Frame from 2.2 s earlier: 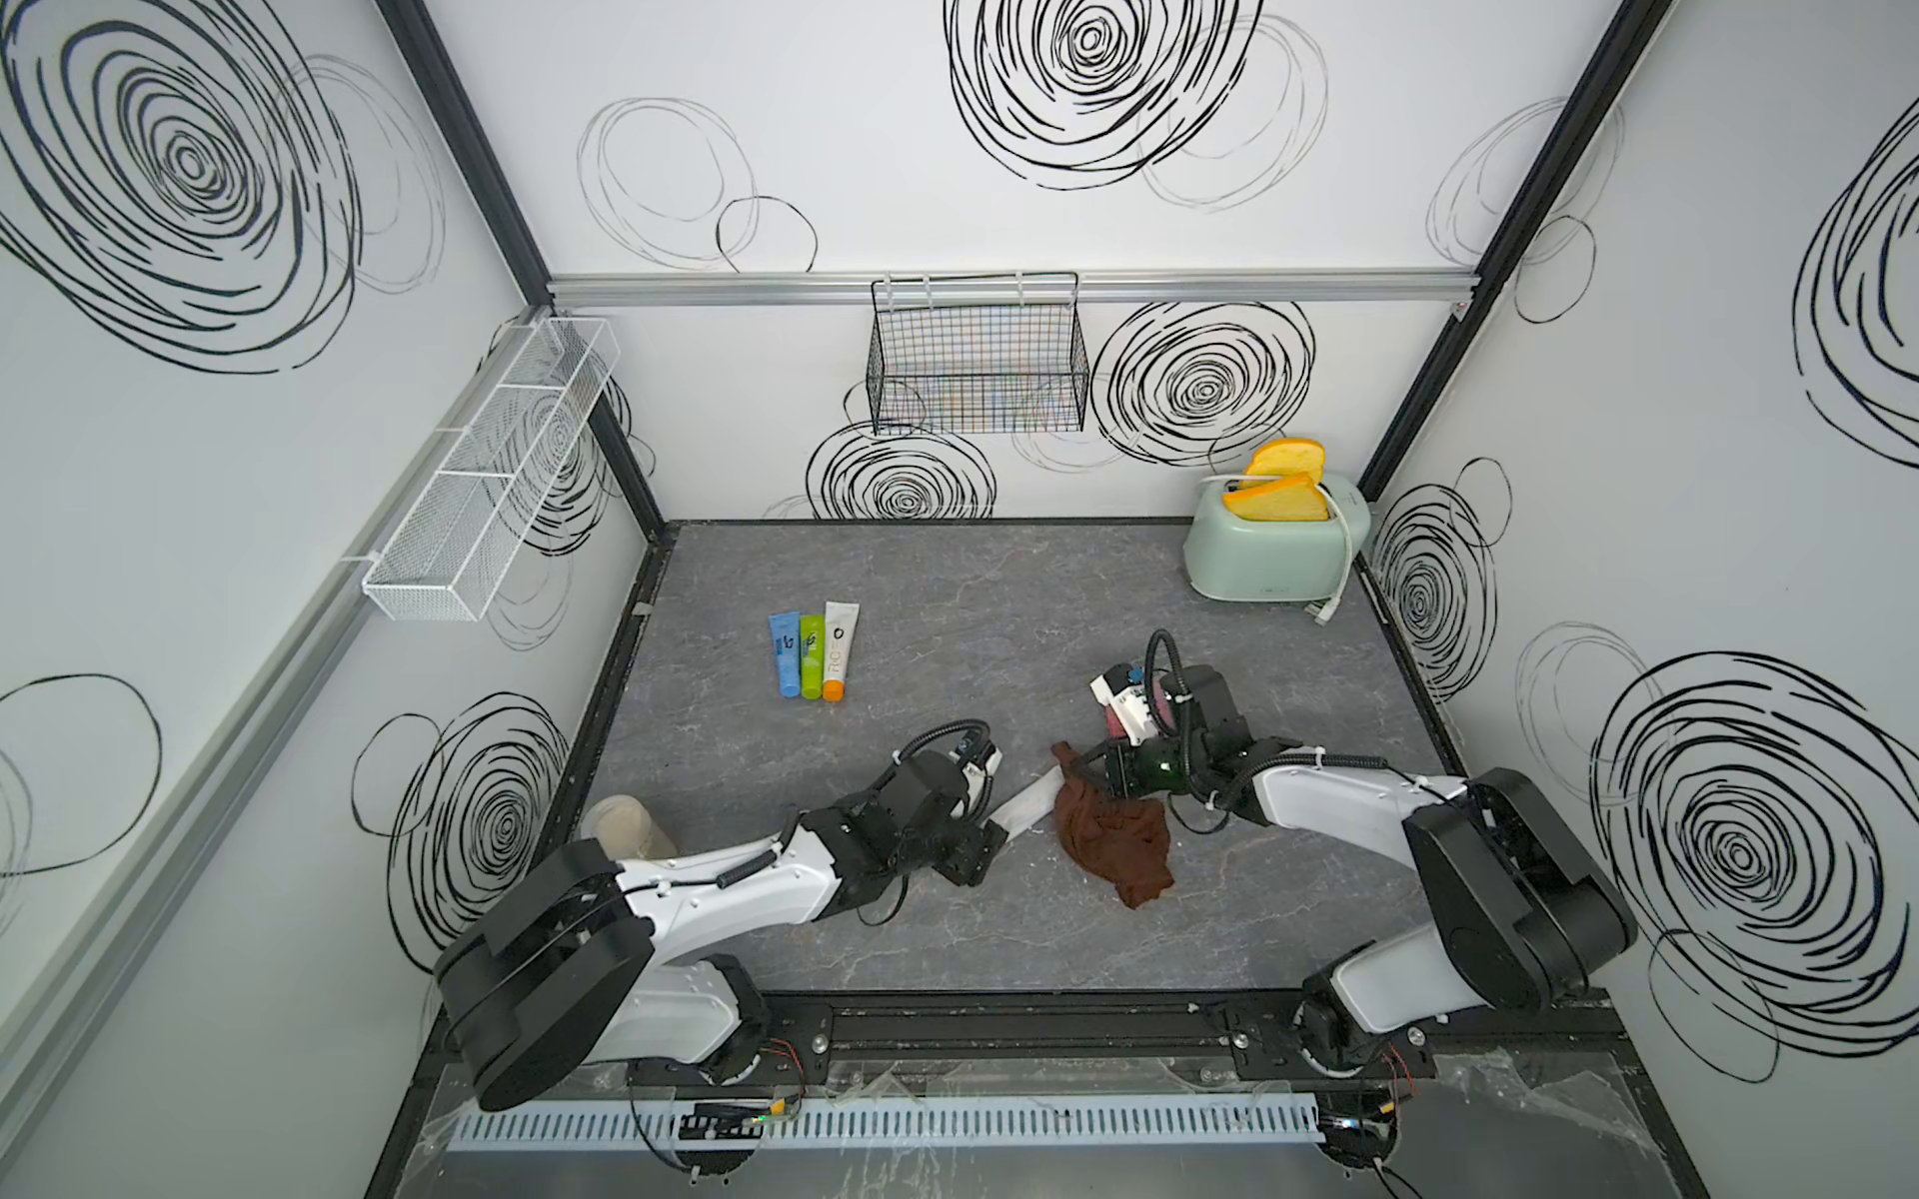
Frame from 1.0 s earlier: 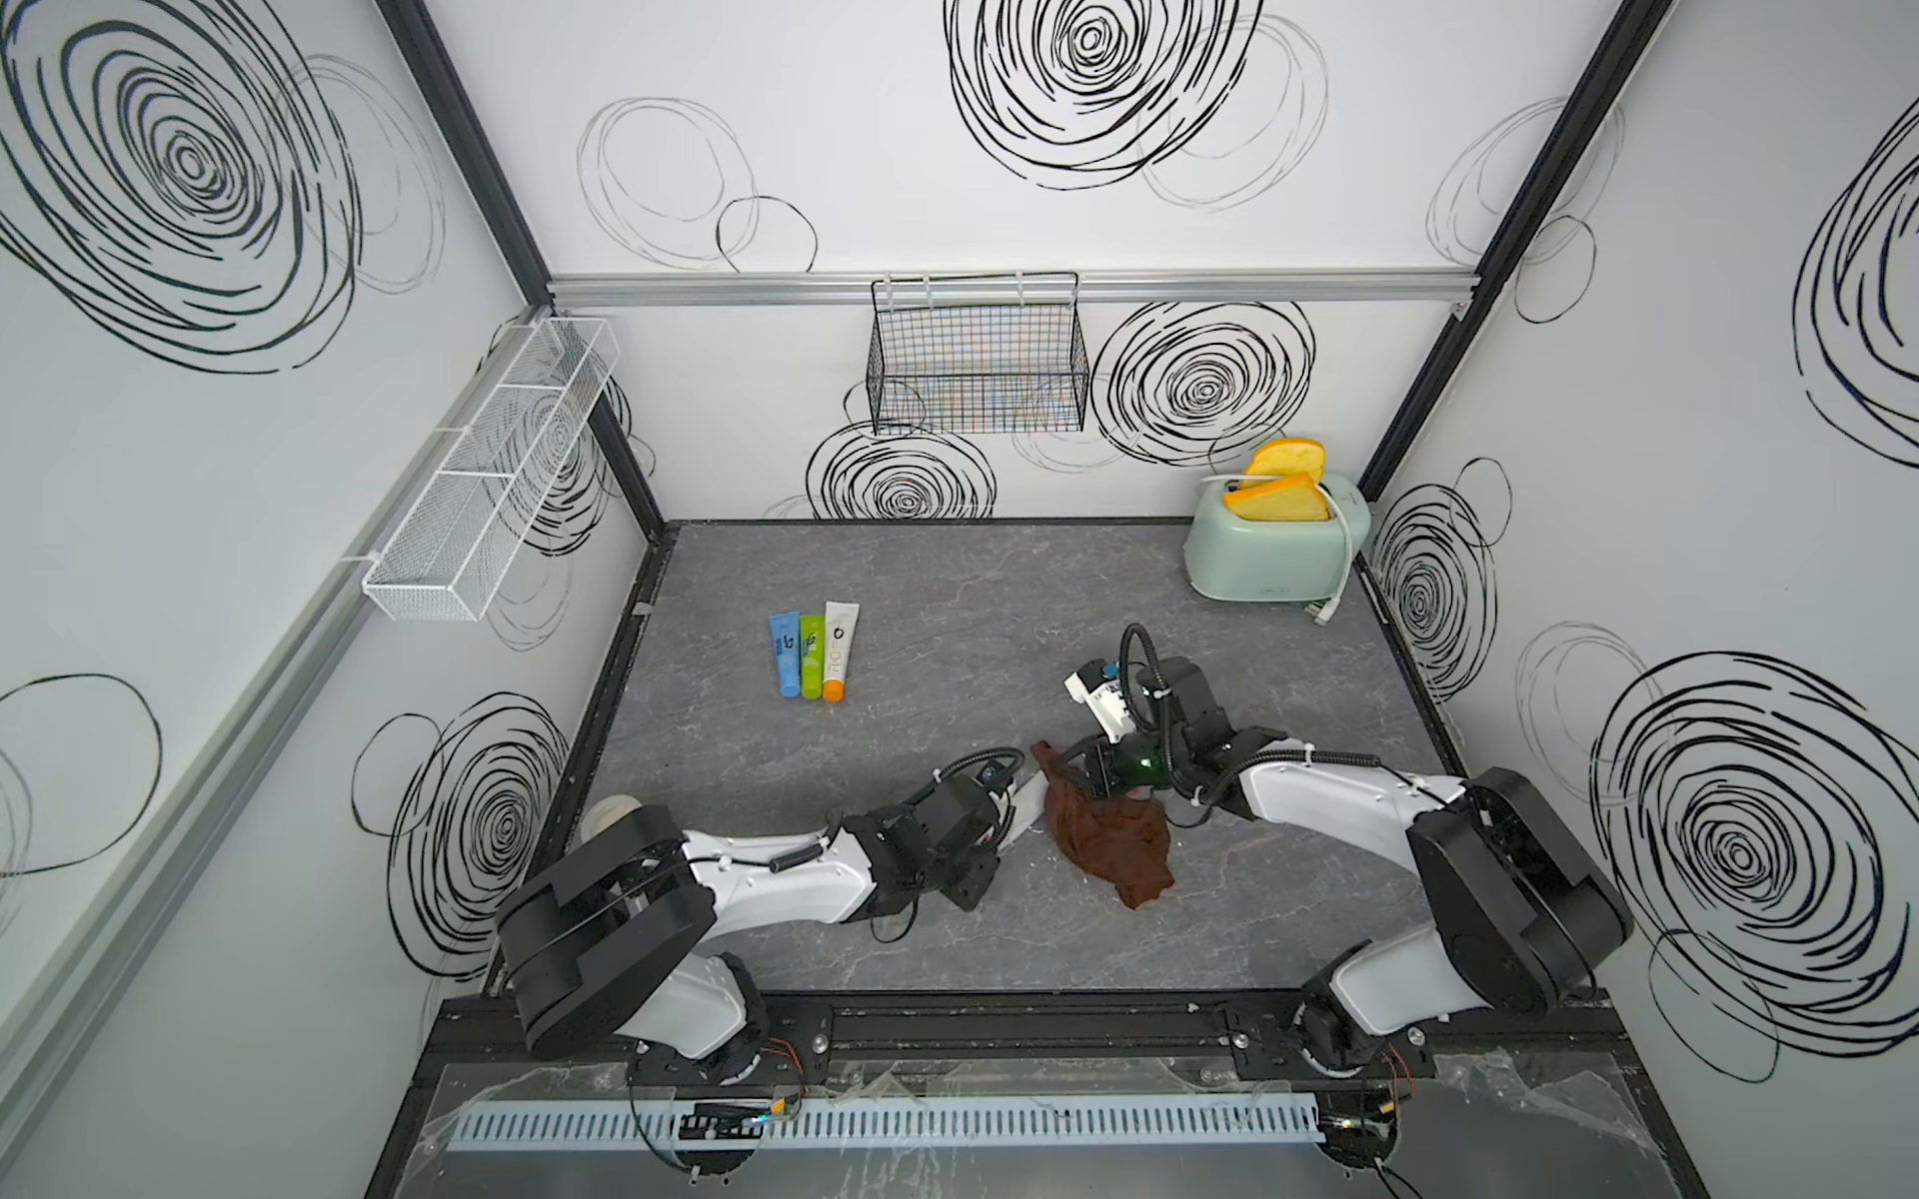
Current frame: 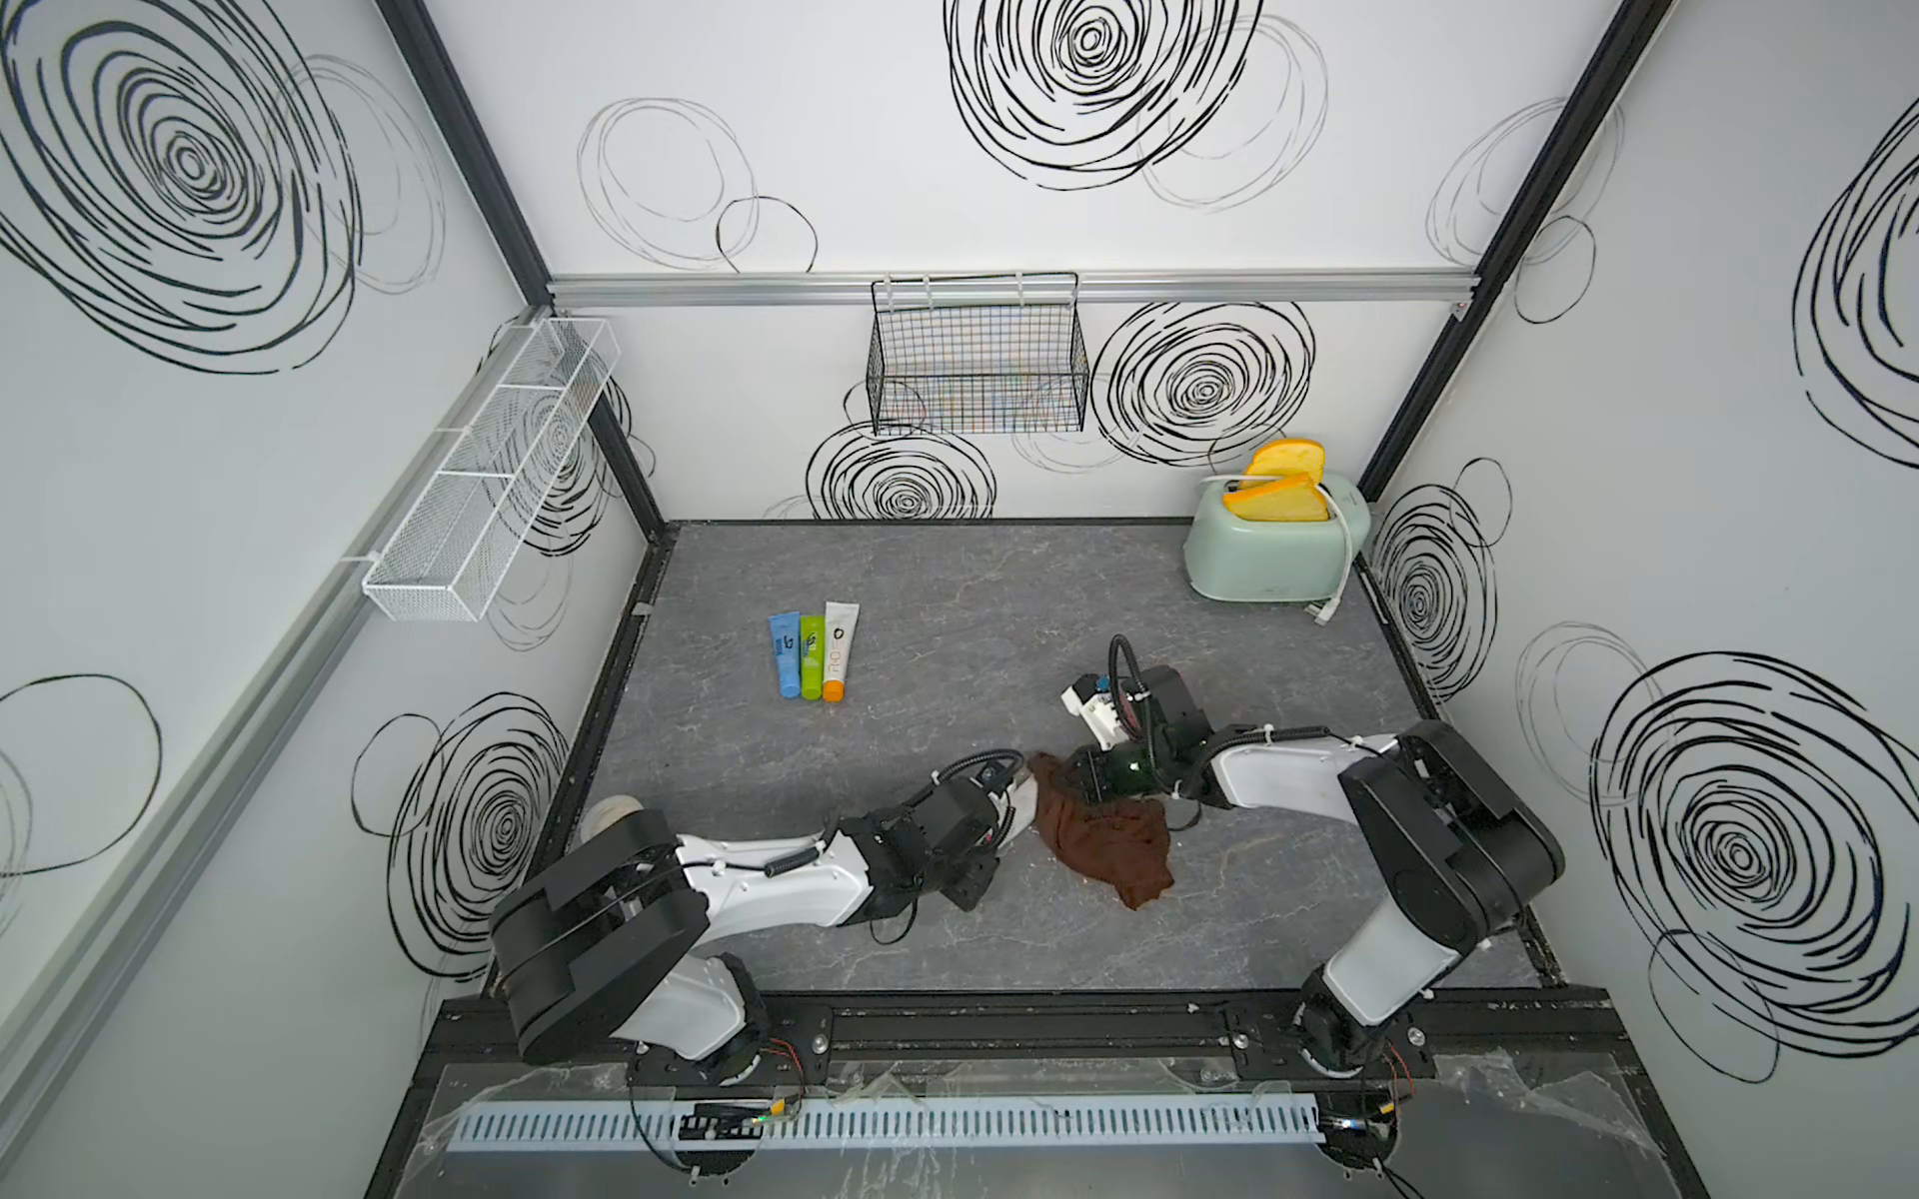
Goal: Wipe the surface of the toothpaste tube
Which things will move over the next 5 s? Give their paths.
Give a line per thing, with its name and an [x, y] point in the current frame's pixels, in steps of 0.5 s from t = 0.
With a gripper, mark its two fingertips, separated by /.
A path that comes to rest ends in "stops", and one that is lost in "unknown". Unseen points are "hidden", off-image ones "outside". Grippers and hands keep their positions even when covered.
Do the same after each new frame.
white tube with red cap: [1013, 812] [1011, 812] [1008, 812] [1007, 812] [988, 771] [1032, 746] [1072, 737] [1086, 729] [1101, 722] stops
robot's left gripper: [975, 843]/[991, 857] [972, 846]/[989, 859] [972, 841]/[989, 854] [966, 845]/[983, 858] [949, 825]/[967, 836] [997, 766]/[1015, 773] [1051, 774]/[1085, 788] [1068, 759]/[1121, 781] [1094, 746]/[1143, 763] [1083, 740]/[1134, 755] [899, 633]/[958, 638]
robot's right gripper: [1050, 783]/[1053, 782] [1015, 814]/[1017, 813] [1051, 780]/[1053, 779] [1019, 802]/[1022, 801] [1017, 824]/[1020, 823] [1079, 858]/[1081, 857] [1087, 861]/[1089, 860] [1087, 857]/[1090, 856] [1088, 859]/[1090, 858] [1088, 856]/[1090, 855] [1060, 845]/[1061, 844]

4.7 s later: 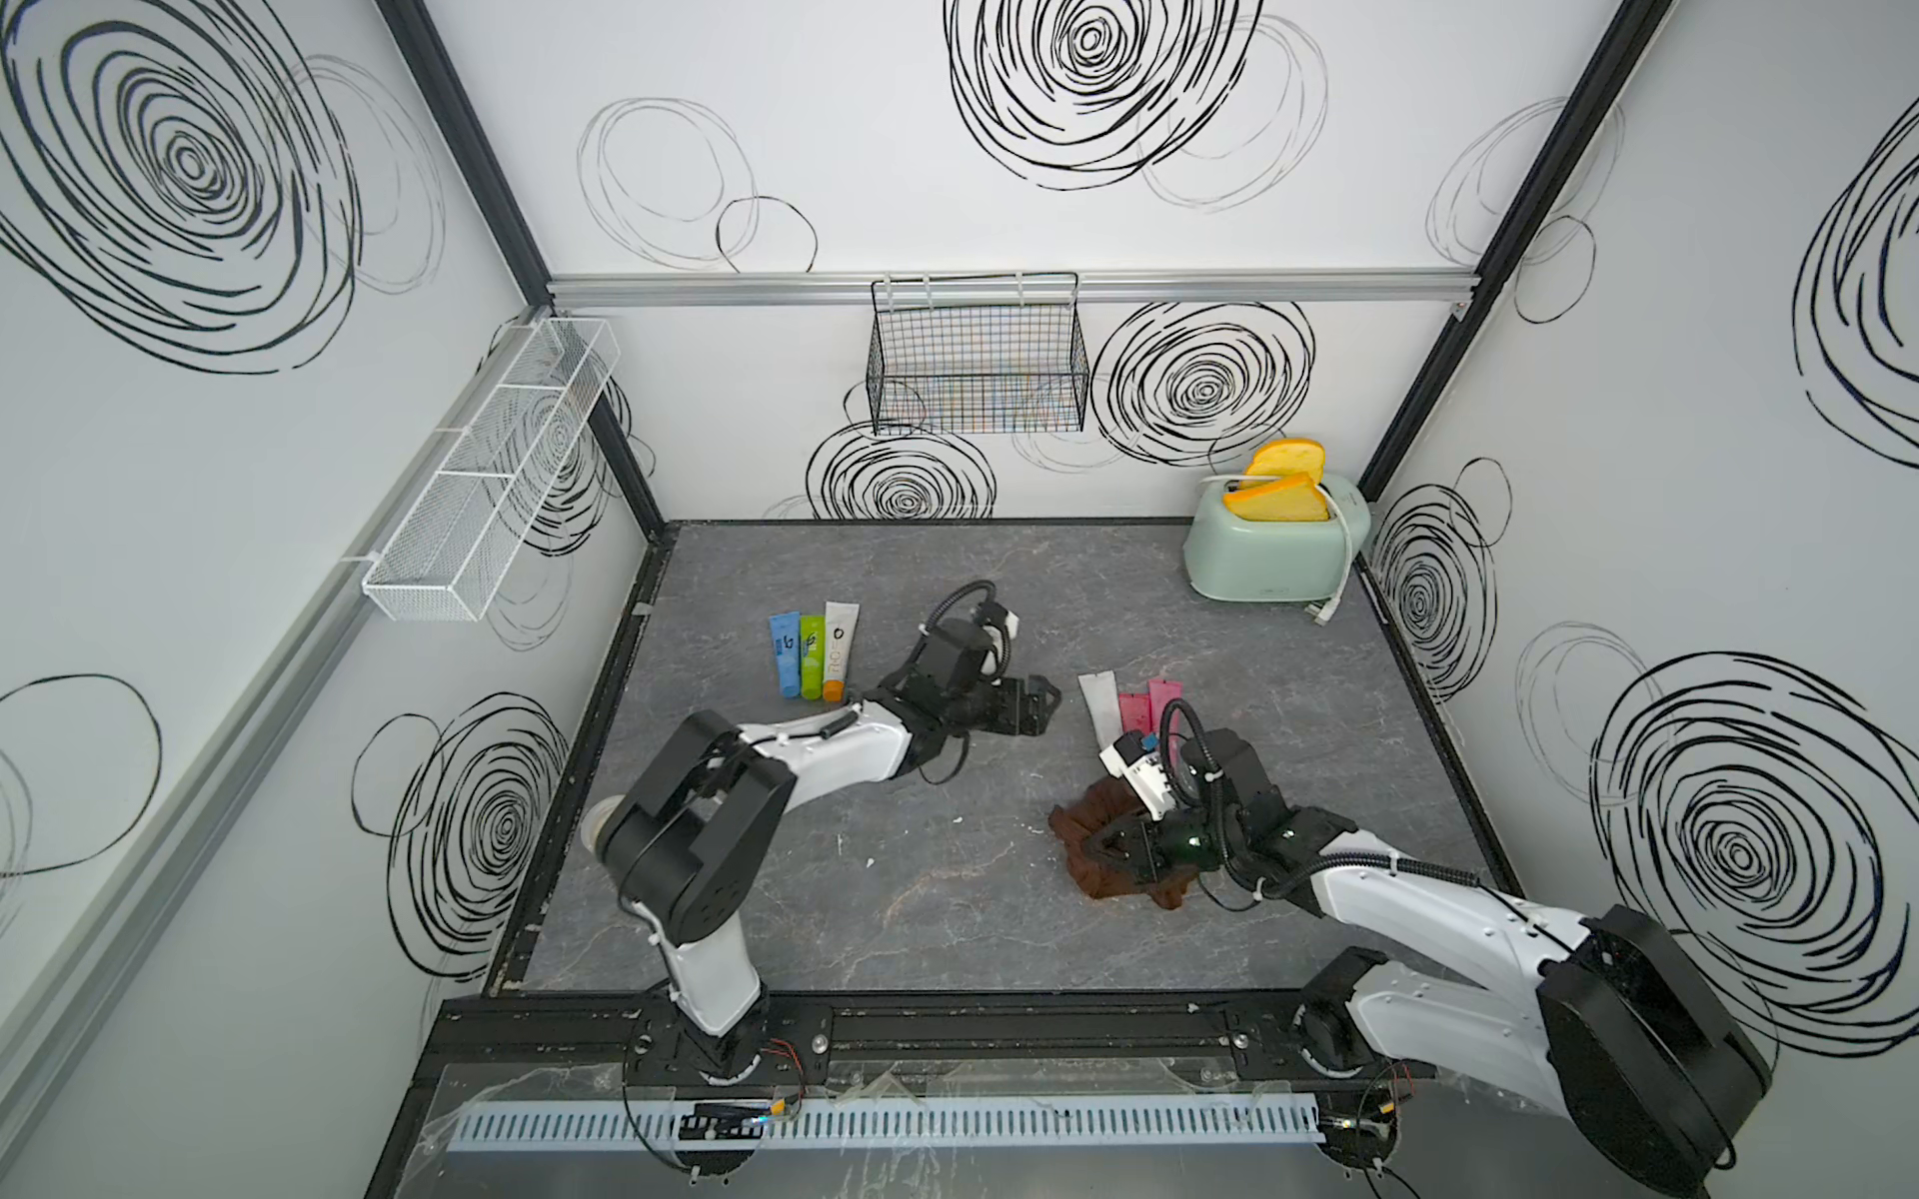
white tube with orange cap: [836, 650] [836, 650] [836, 650] [836, 650] [836, 650] hidden hidden hidden hidden [930, 692] [956, 750]
robot's left gripper: [1009, 692]/[1063, 700] [830, 640]/[887, 640] [823, 662]/[862, 664] [826, 668]/[857, 670] [826, 673]/[856, 675] [832, 675]/[869, 679] [833, 685]/[861, 688] [834, 686]/[861, 688] [841, 688]/[861, 690] [869, 720]/[889, 723] [944, 847]/[965, 860]
robot's right gripper: [1084, 848]/[1086, 847] [1041, 843]/[1042, 842] [1034, 838]/[1036, 836] [1033, 839]/[1034, 838] [1033, 839]/[1034, 837] [1033, 839]/[1034, 837] [1033, 839]/[1034, 837] [1039, 838]/[1041, 836] [1046, 830]/[1047, 828] [1084, 781]/[1086, 780] [1079, 767]/[1081, 767]

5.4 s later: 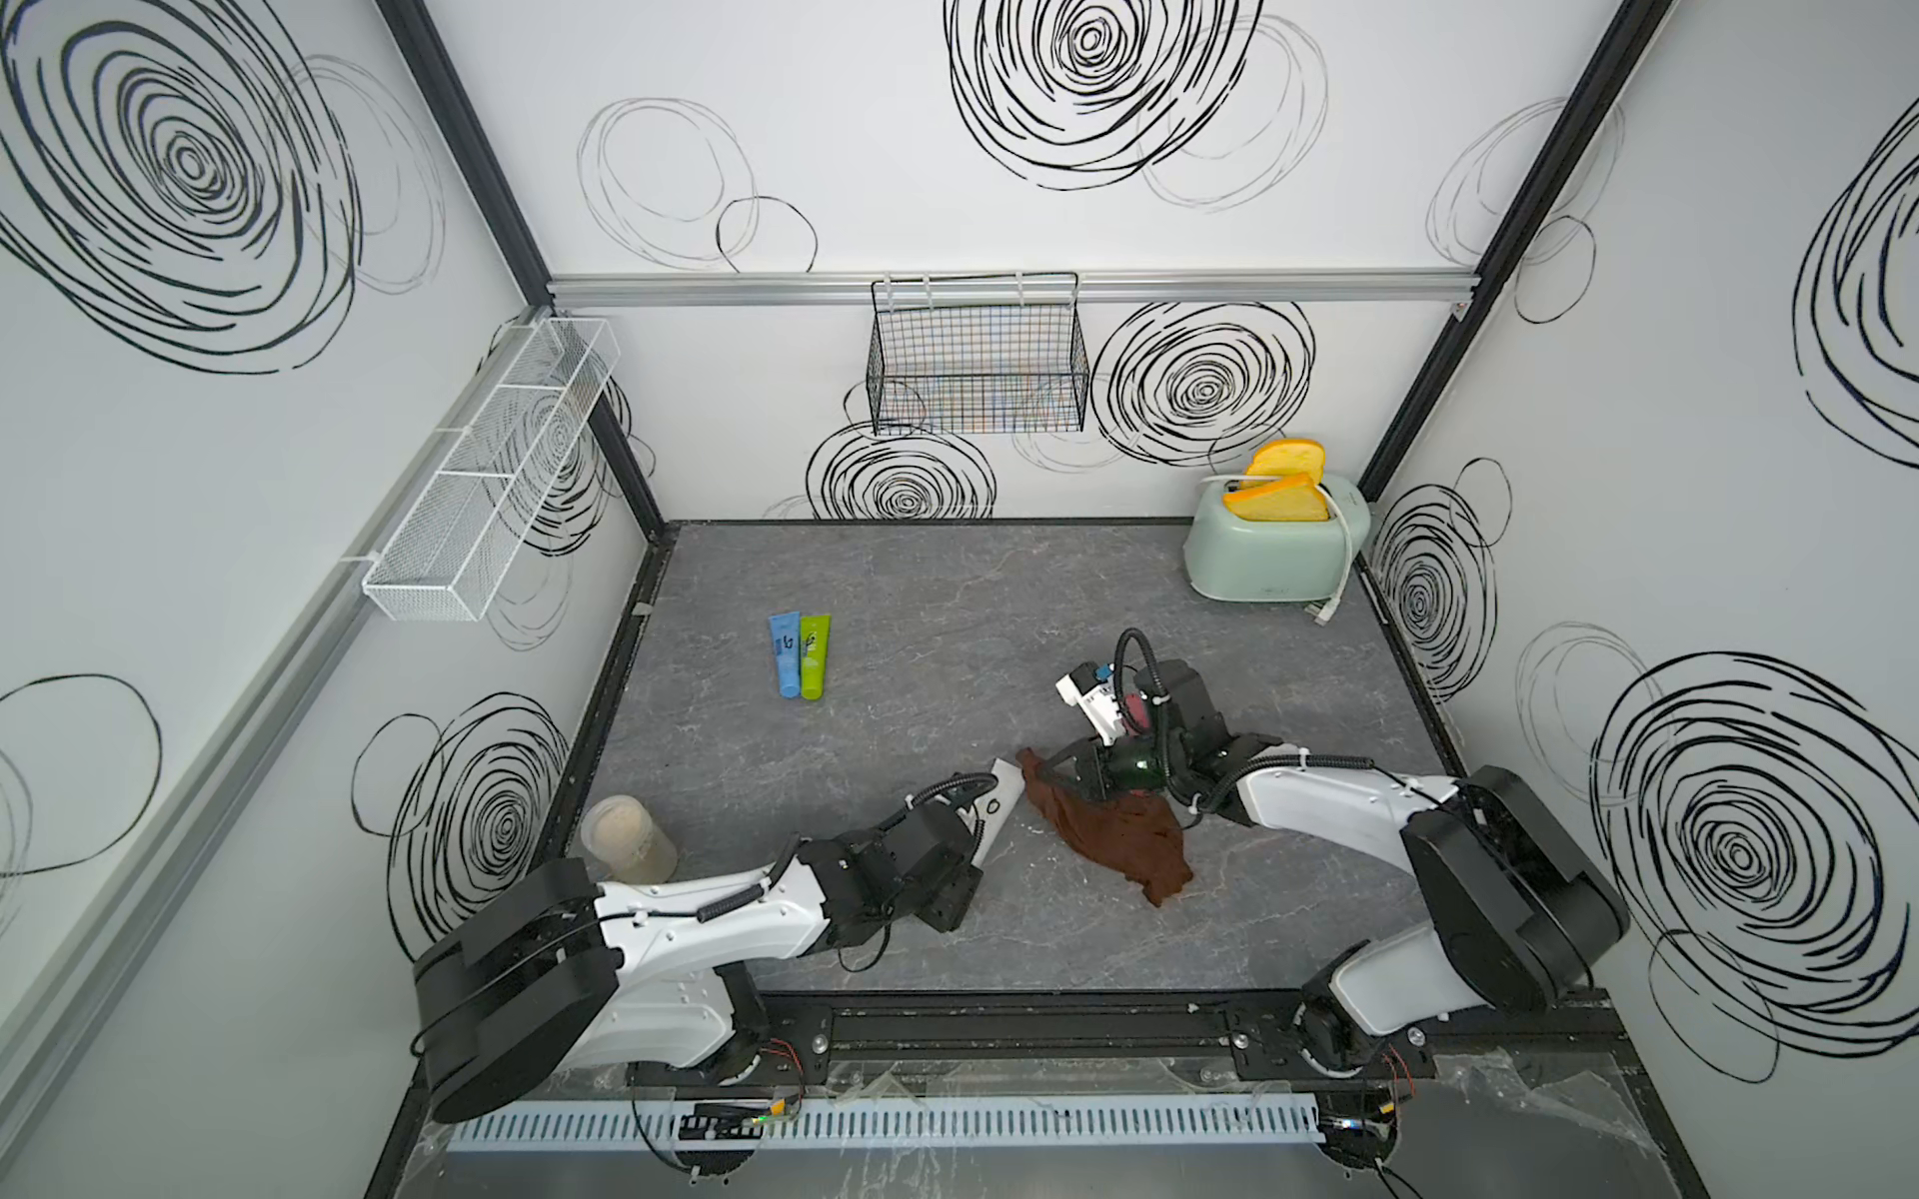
robot's right gripper: [1039, 771]/[1041, 771] [1028, 765]/[1030, 765] [1010, 806]/[1012, 805] [1010, 801]/[1012, 800] [980, 830]/[982, 829] [1023, 811]/[1024, 810] [1033, 825]/[1035, 824] [1009, 826]/[1011, 825] [1040, 794]/[1042, 793] [981, 834]/[983, 833] [1017, 801]/[1019, 800]

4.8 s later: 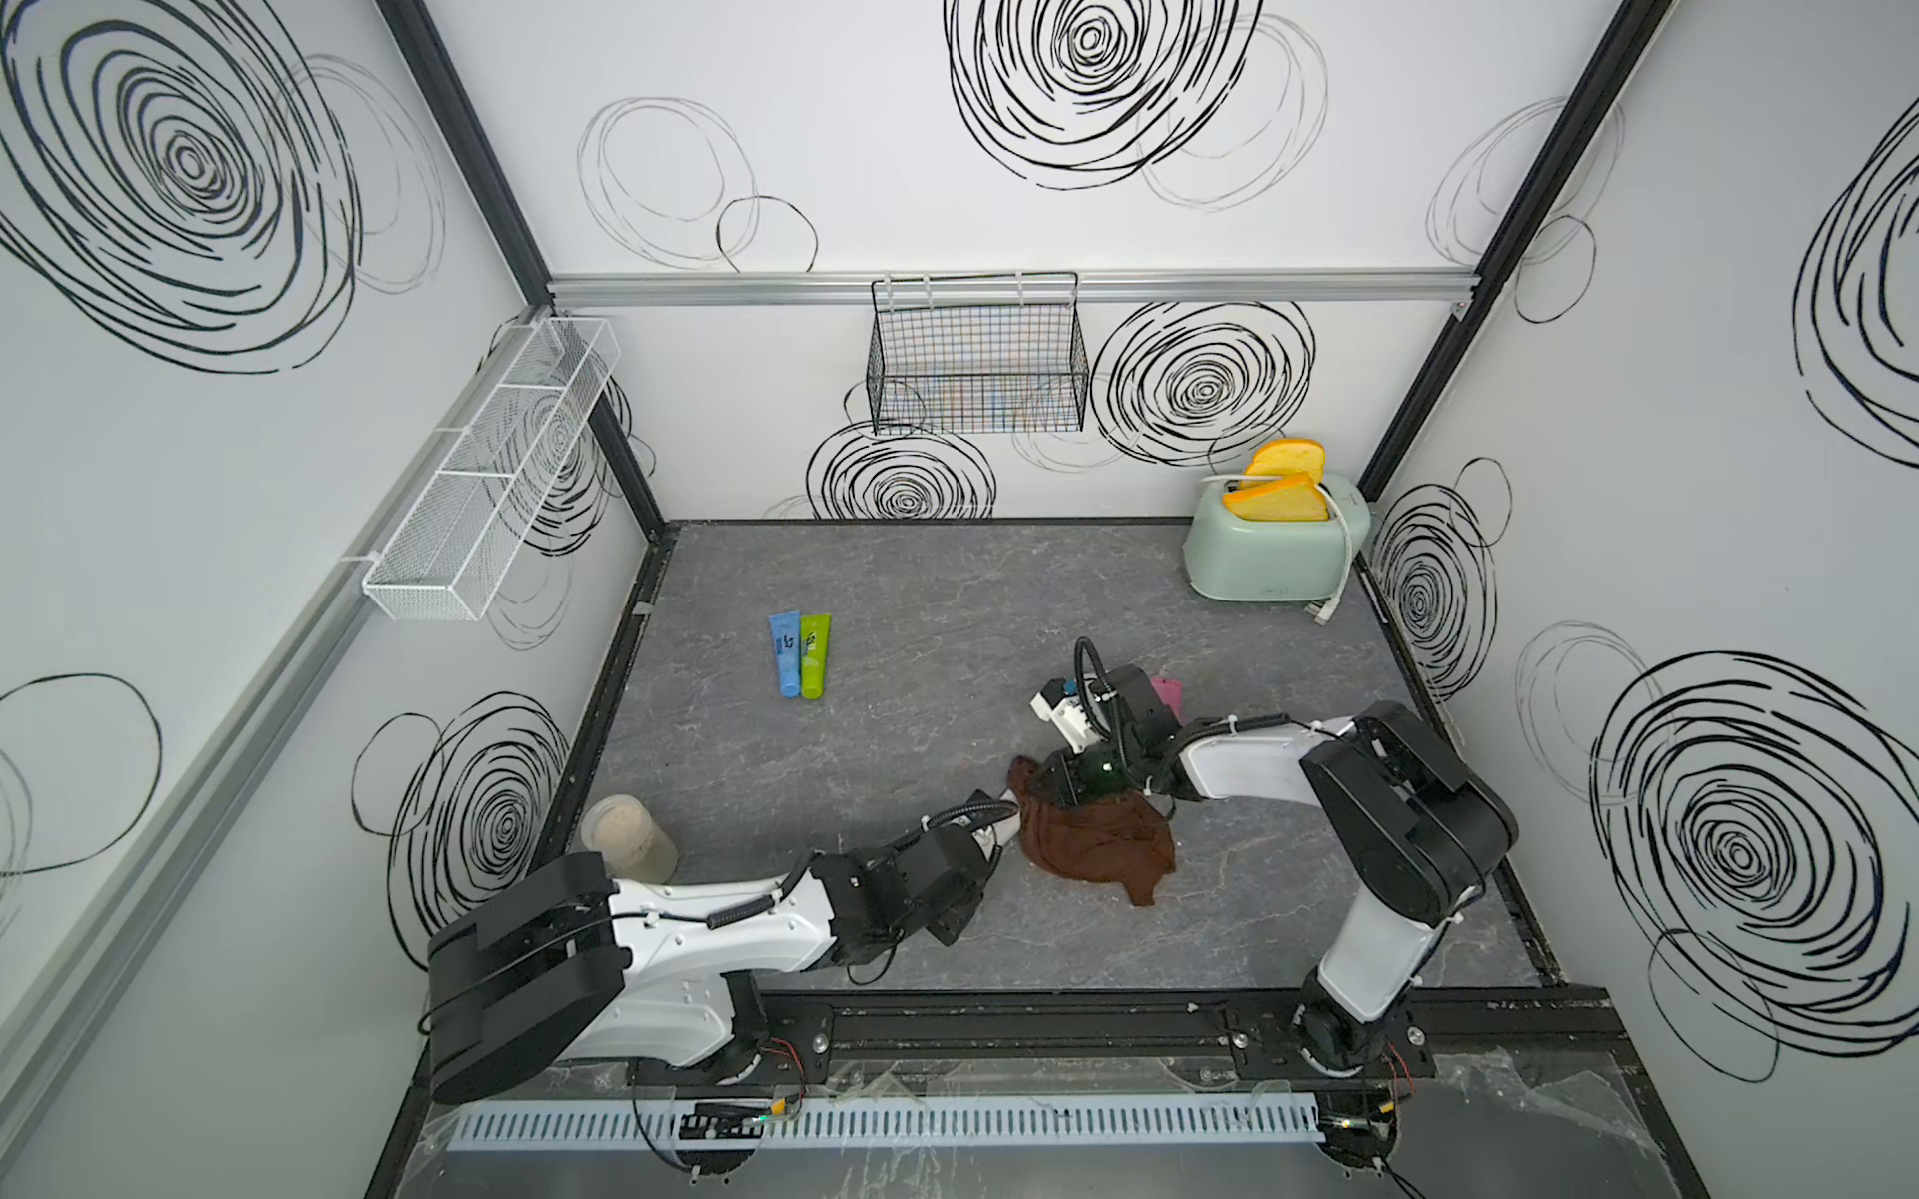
robot's left gripper: [956, 863]/[973, 878] [956, 866]/[973, 881] [955, 867]/[972, 882] [951, 858]/[969, 871] [964, 829]/[1017, 859] [951, 808]/[985, 814] [961, 829]/[982, 831] [967, 830]/[992, 832] [986, 828]/[1001, 828] [980, 802]/[982, 803] [948, 776]/[950, 776]
robot's right gripper: [1026, 791]/[1028, 790] [987, 834]/[988, 833] [1005, 814]/[1007, 813] [1045, 792]/[1047, 791] [1044, 807]/[1046, 807] [1046, 804]/[1048, 803] [1042, 809]/[1044, 808] [1040, 812]/[1042, 811] [1037, 818]/[1039, 818] [1052, 801]/[1054, 800] [1088, 777]/[1090, 777]

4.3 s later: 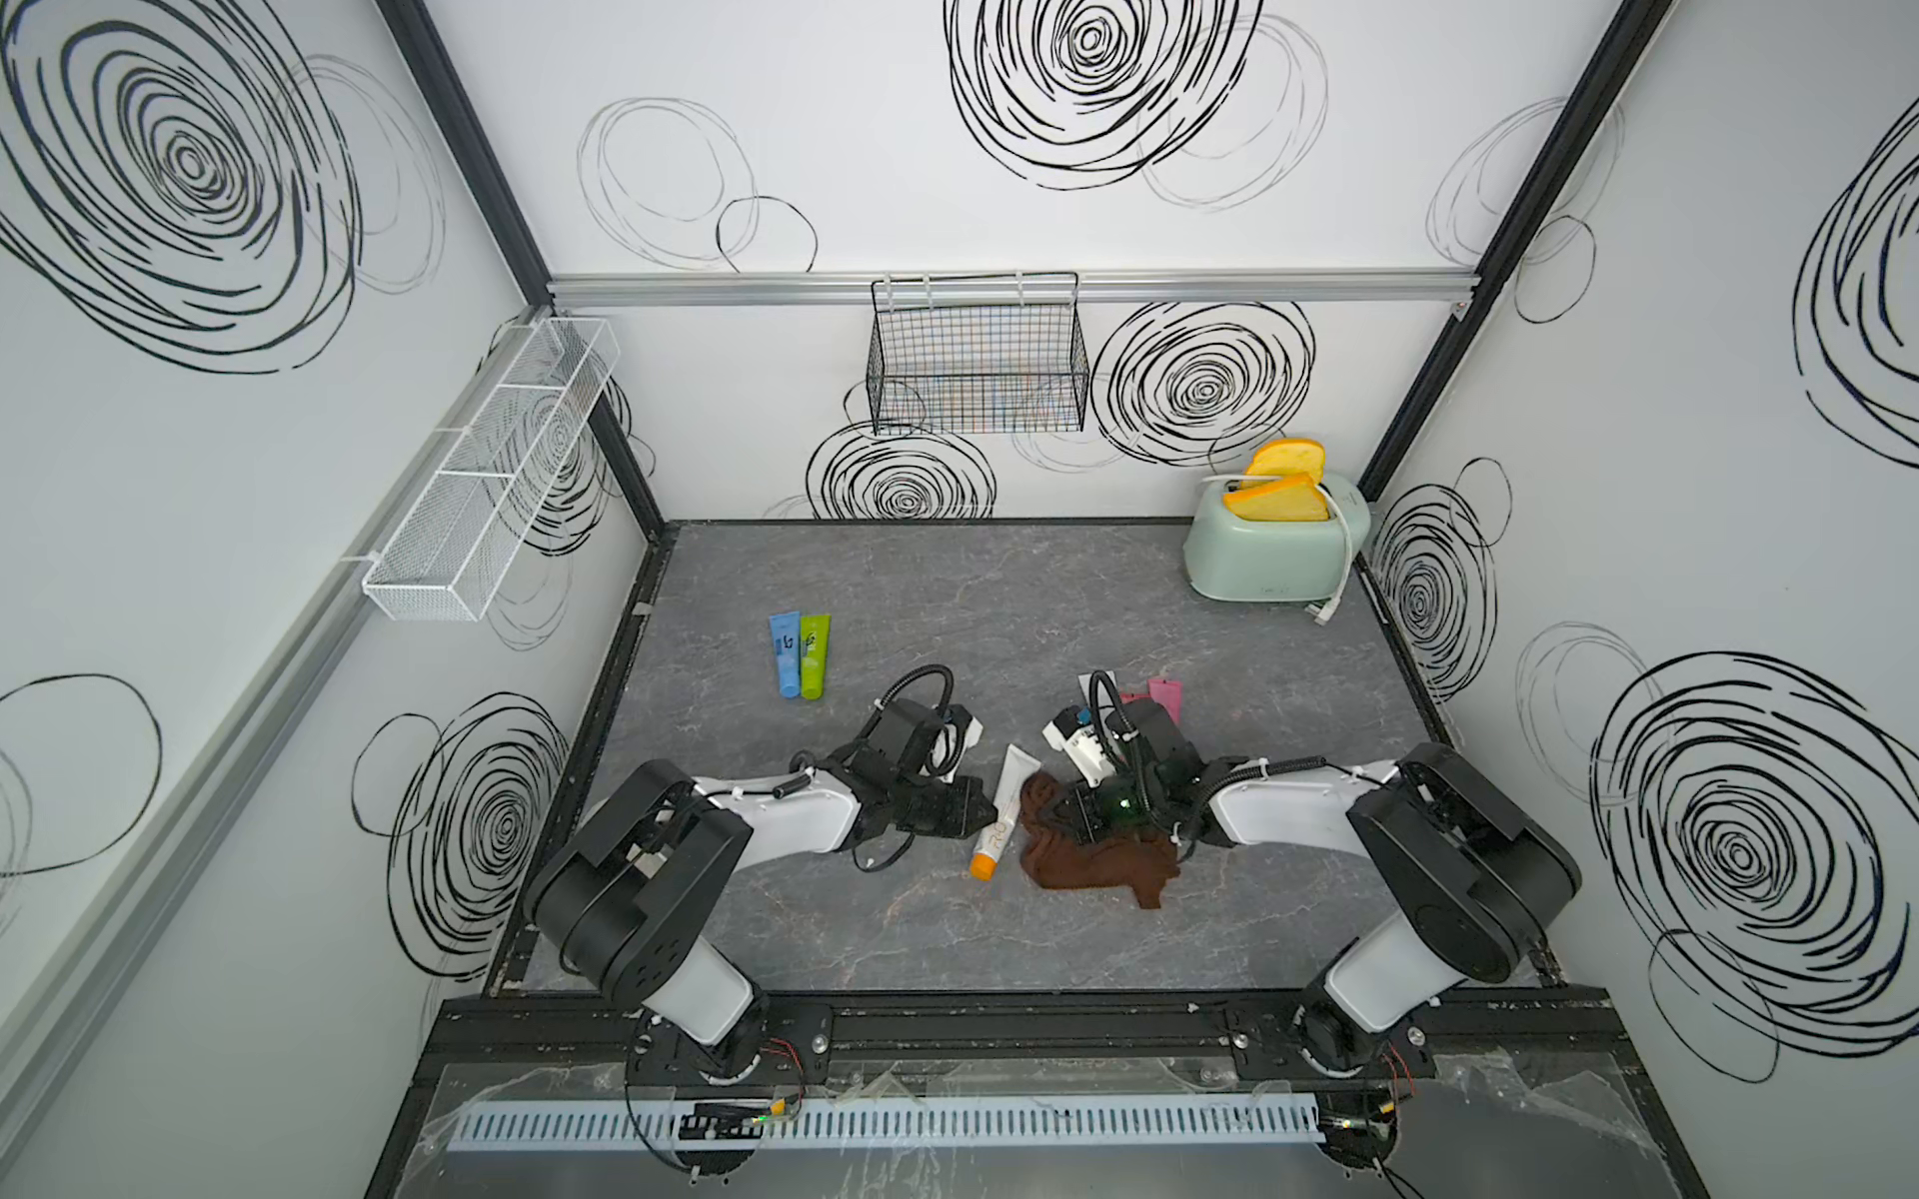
robot's left gripper: [994, 817]/[996, 817] [980, 759]/[982, 760] [957, 780]/[963, 786] [934, 768]/[990, 805] [910, 817]/[965, 842] [927, 831]/[962, 847] [950, 838]/[967, 848] stops
robot's right gripper: [1040, 817]/[1042, 816] [1082, 781]/[1083, 780] [1088, 777]/[1090, 776] [1088, 778]/[1090, 778] [1086, 782]/[1088, 781] [1071, 791]/[1073, 790] [1028, 762]/[1030, 760] [1020, 775]/[1022, 774] [988, 853]/[990, 852] [1039, 754]/[1041, 754] [1000, 784]/[1003, 783]

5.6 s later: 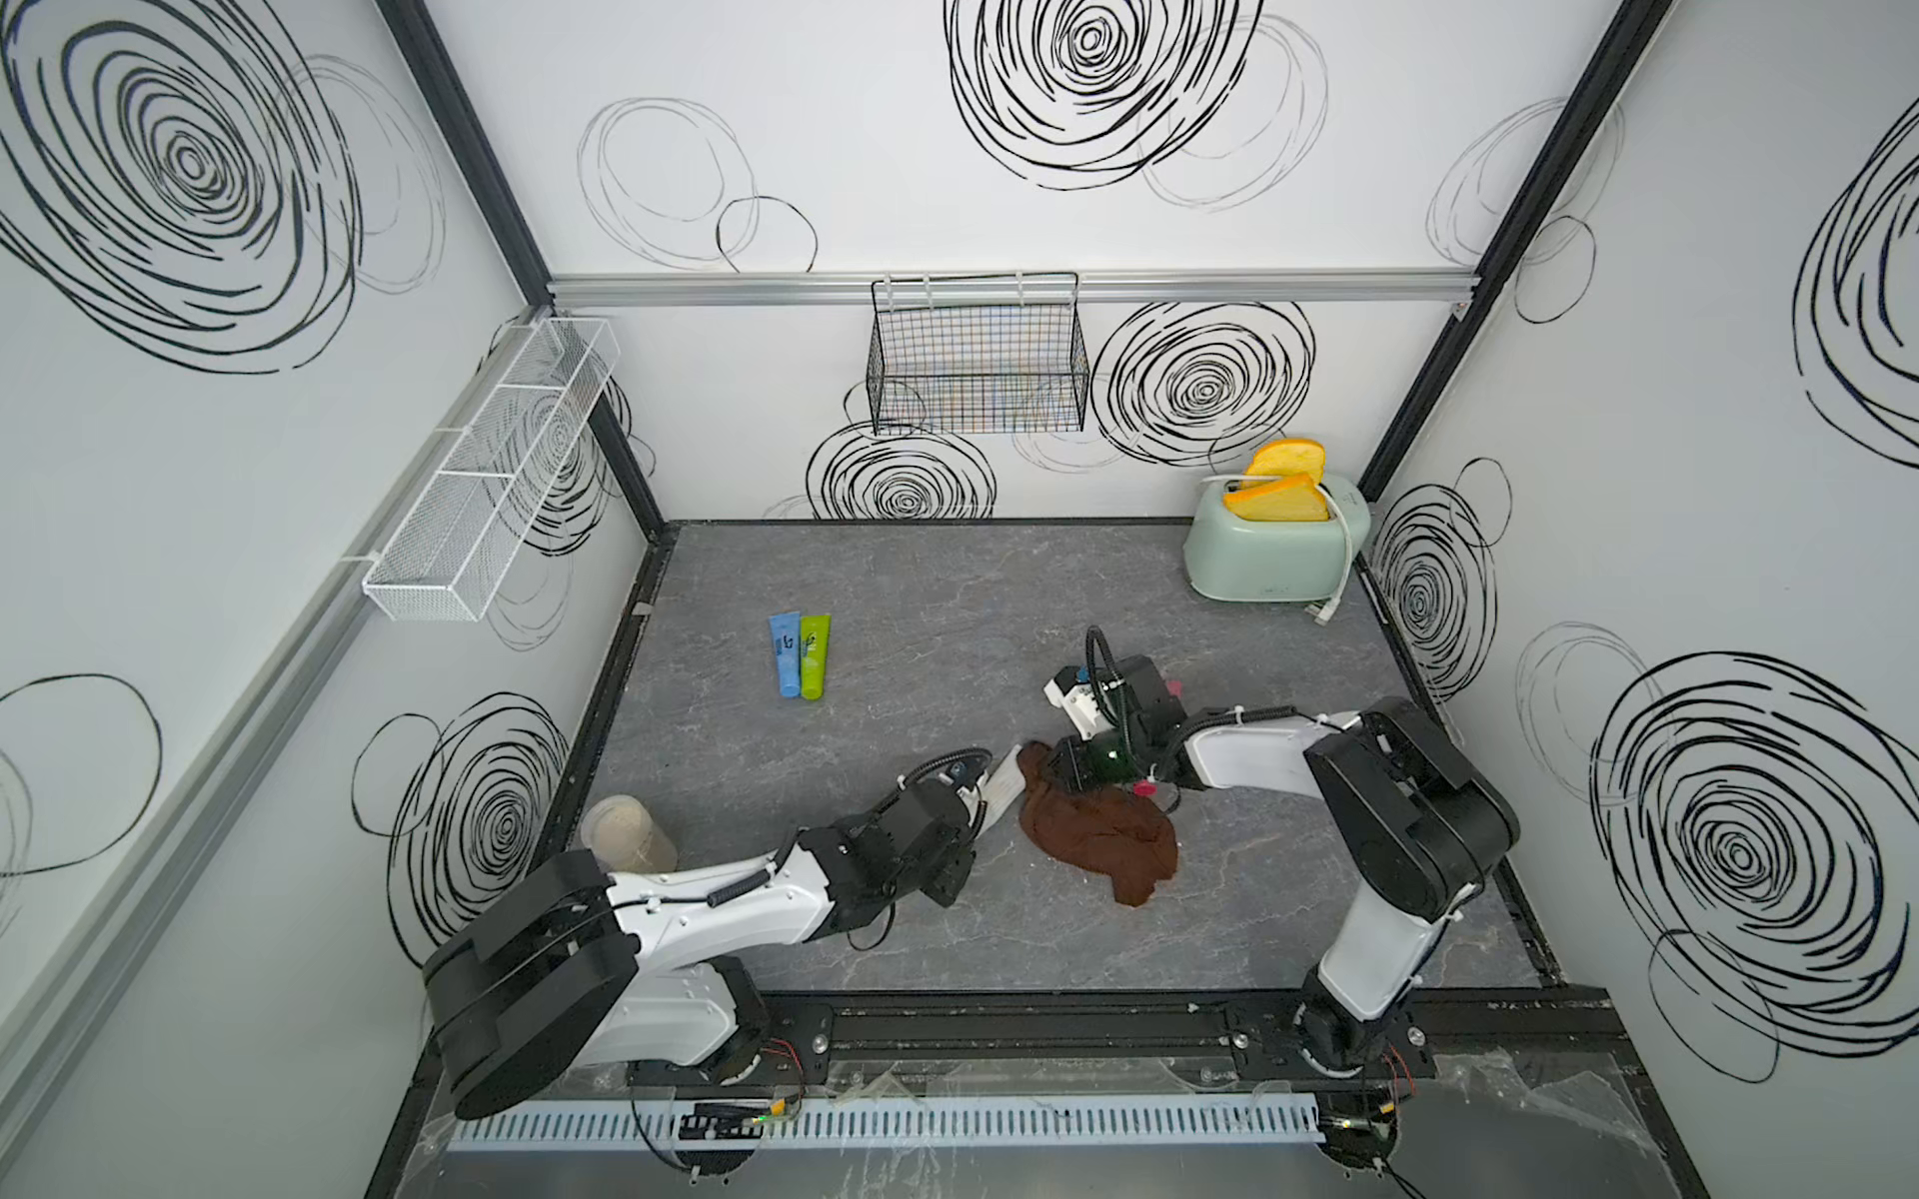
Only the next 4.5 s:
white tube with orange cap: [987, 800] [978, 807] [978, 808] [979, 810] [976, 814] [979, 808] [994, 721] [1050, 665] [1077, 651] [1073, 635]
robot's left gripper: [954, 835]/[970, 846] [951, 837]/[967, 848] [953, 835]/[969, 846] [947, 843]/[963, 854] [956, 836]/[973, 847] [954, 841]/[971, 852] [930, 757]/[949, 762] [1040, 672]/[1058, 675] [1062, 662]/[1079, 663] [1063, 656]/[1095, 656]
robot's right gripper: [1039, 773]/[1041, 773] [988, 814]/[990, 813] [1035, 760]/[1038, 760] [981, 796]/[983, 795] [1016, 767]/[1019, 766] [991, 788]/[993, 787] [1049, 832]/[1051, 831] [1099, 841]/[1102, 840] stops

